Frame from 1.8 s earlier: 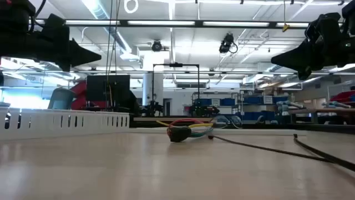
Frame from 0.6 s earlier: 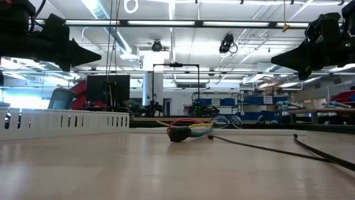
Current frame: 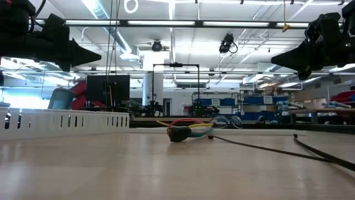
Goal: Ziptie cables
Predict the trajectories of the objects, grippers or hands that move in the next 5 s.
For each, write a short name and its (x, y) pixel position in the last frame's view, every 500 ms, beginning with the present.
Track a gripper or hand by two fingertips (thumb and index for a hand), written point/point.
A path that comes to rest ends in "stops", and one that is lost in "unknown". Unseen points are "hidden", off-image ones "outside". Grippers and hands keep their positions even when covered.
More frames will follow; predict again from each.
robot's left gripper: (101, 58)/(101, 58) (101, 58)/(101, 58) (101, 58)/(101, 58) (101, 58)/(101, 58) (101, 58)/(101, 58) (101, 58)/(101, 57) (100, 45)/(101, 44) (105, 56)/(105, 55) (113, 59)/(113, 58) (122, 53)/(121, 51) (125, 63)/(124, 61)
robot's right gripper: (272, 60)/(272, 60) (272, 60)/(272, 60) (272, 60)/(272, 60) (272, 60)/(272, 60) (272, 60)/(272, 60) (272, 60)/(272, 60) (271, 63)/(271, 63) (249, 61)/(249, 61) (246, 73)/(246, 73) (277, 76)/(277, 76) (307, 94)/(307, 94)

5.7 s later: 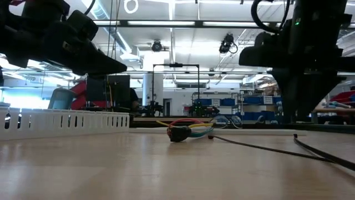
black zip tie: (327, 156) (321, 144) (305, 115) (275, 106) (235, 91) (223, 89) (218, 90) (215, 91) (214, 90) (212, 91) (209, 93)
robot's left gripper: (127, 69)/(125, 67) (129, 71)/(127, 70) (131, 68)/(129, 67) (154, 52)/(153, 50) (173, 56)/(172, 52) (176, 60)/(176, 57) (185, 48)/(185, 46) (172, 56)/(171, 54) (178, 49)/(178, 46) (180, 44)/(180, 41) (182, 44)/(182, 43)
robot's right gripper: (289, 118)/(299, 118) (299, 145)/(304, 144) (266, 110)/(266, 110) (215, 71)/(215, 71) (200, 66)/(200, 66) (186, 62)/(186, 62) (183, 56)/(183, 56) (182, 52)/(182, 52) stops

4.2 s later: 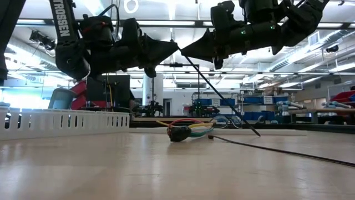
black zip tie: (214, 89) (211, 91) (207, 93) (200, 97) (193, 101) (192, 100) (199, 96) (200, 100) (198, 102) (196, 105) (196, 106)
robot's left gripper: (178, 48)/(177, 45) (182, 45)/(182, 42) (182, 43)/(182, 43) (179, 53)/(179, 53) (176, 74)/(176, 74) (182, 62)/(182, 62) (186, 57)/(186, 57) (189, 59)/(189, 59) (189, 65)/(189, 65) (188, 69)/(188, 69) (193, 66)/(193, 66)
robot's right gripper: (181, 51)/(181, 51) (181, 50)/(181, 50) (181, 51)/(181, 51) (182, 52)/(183, 54) (190, 70)/(191, 65) (198, 81)/(195, 74) (206, 91)/(201, 83) (210, 122)/(203, 114) (205, 115)/(199, 106) (202, 116)/(202, 115) (196, 110)/(196, 110)

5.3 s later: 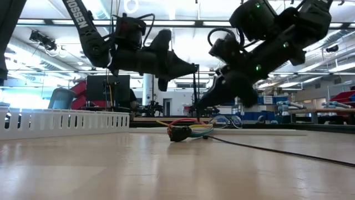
black zip tie: (196, 106) (195, 99) (194, 93) (193, 93) (193, 94) (193, 94) (194, 94) (195, 96) (193, 97) (194, 96) (193, 98)
robot's left gripper: (197, 70)/(197, 70) (199, 72)/(199, 72) (197, 73)/(197, 73) (197, 73)/(197, 73) (197, 73)/(197, 73) (198, 73)/(198, 73) (203, 73)/(203, 73) (202, 73)/(202, 73) (200, 77)/(200, 77) (202, 72)/(202, 72) (199, 78)/(199, 78)
robot's right gripper: (197, 106)/(197, 106) (197, 92)/(197, 92) (199, 83)/(199, 83) stops

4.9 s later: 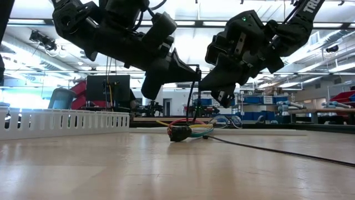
black zip tie: (193, 98) (193, 97) (194, 93) (194, 93) (193, 91) (193, 89) (192, 91) (192, 93) (192, 91) (192, 92) (189, 94)
hand on the left: outside outside outside outside outside (163, 99)/(164, 101) (167, 103)/(167, 105) (172, 108)/(171, 110) (175, 112)/(174, 114) (178, 112)/(177, 115) (177, 109)/(176, 112)
robot's left gripper: (200, 78)/(200, 78) (199, 76)/(199, 76) (200, 71)/(200, 71) (200, 70)/(200, 70) (200, 72)/(200, 72) (194, 61)/(194, 61) (193, 65)/(193, 65) (190, 64)/(190, 64) (184, 55)/(184, 55) (184, 55)/(184, 55) (189, 81)/(189, 81)
robot's right gripper: (200, 85)/(200, 85) (199, 84)/(199, 84) (201, 80)/(201, 80) (202, 83)/(202, 83) (200, 82)/(200, 82) (204, 79)/(204, 79) (201, 80)/(201, 80) (205, 77)/(205, 77) (205, 76)/(205, 76) (204, 74)/(204, 74) (197, 94)/(197, 94)

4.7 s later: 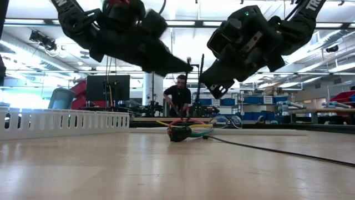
black zip tie: (192, 92) (186, 95) (181, 97) (179, 98) (180, 97) (179, 96) (178, 93) (179, 92) (176, 94) (170, 97) (167, 105)
hand on the left: (179, 113)/(178, 116) (176, 107)/(175, 110) (173, 102)/(172, 104) (171, 100)/(170, 102) (169, 100)/(168, 102) (168, 101)/(166, 102) outside outside outside outside outside
hand on the right: (183, 112)/(182, 115) (185, 112)/(184, 115) (187, 112)/(186, 115) (186, 109)/(185, 112) (183, 105)/(183, 107) (182, 102)/(181, 104) outside outside outside outside outside
robot's left gripper: (192, 70)/(192, 70) (189, 81)/(189, 81) (189, 79)/(189, 79) (188, 81)/(188, 81) (191, 72)/(191, 72) (188, 75)/(188, 75) (187, 74)/(187, 74) (190, 73)/(190, 73) (189, 76)/(189, 76) (184, 83)/(184, 83) (178, 90)/(178, 90)
robot's right gripper: (200, 78)/(200, 78) (197, 90)/(197, 90) (187, 80)/(187, 80) (184, 85)/(184, 85) (184, 86)/(184, 86) (182, 82)/(182, 82) (185, 82)/(185, 82) (184, 83)/(184, 83) (184, 84)/(184, 84) (181, 81)/(181, 81) (181, 84)/(181, 84)

